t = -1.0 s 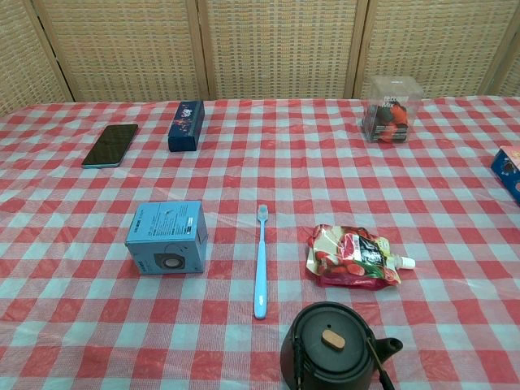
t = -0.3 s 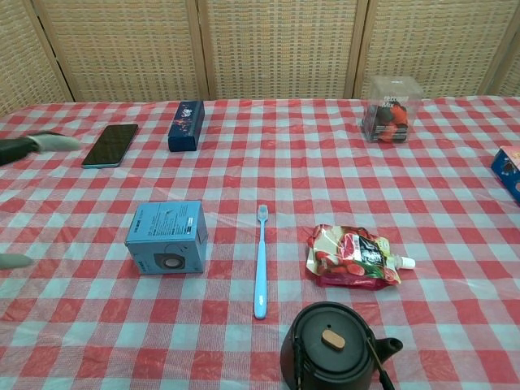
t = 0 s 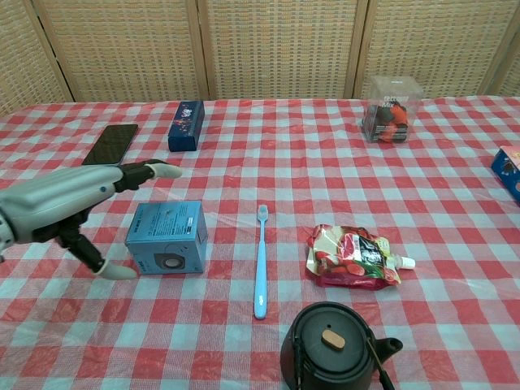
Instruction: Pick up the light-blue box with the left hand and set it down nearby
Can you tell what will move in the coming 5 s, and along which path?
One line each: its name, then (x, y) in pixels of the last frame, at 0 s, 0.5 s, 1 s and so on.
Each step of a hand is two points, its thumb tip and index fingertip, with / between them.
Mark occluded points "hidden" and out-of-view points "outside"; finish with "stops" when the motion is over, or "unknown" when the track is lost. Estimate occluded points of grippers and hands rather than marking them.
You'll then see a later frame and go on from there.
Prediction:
light-blue box: (167, 236) (162, 233) (128, 201) (158, 212) (176, 216) (182, 202) (184, 197) (184, 194) (177, 184) (175, 221) (188, 225)
left robot hand: (136, 275)/(182, 173) (175, 251)/(195, 197) (135, 211)/(168, 164) (167, 211)/(199, 185) (186, 207)/(219, 152) (167, 169)/(200, 103) (149, 198)/(184, 126) (171, 206)/(193, 164) (160, 190)/(185, 149) (155, 217)/(191, 189) (171, 197)/(202, 152)

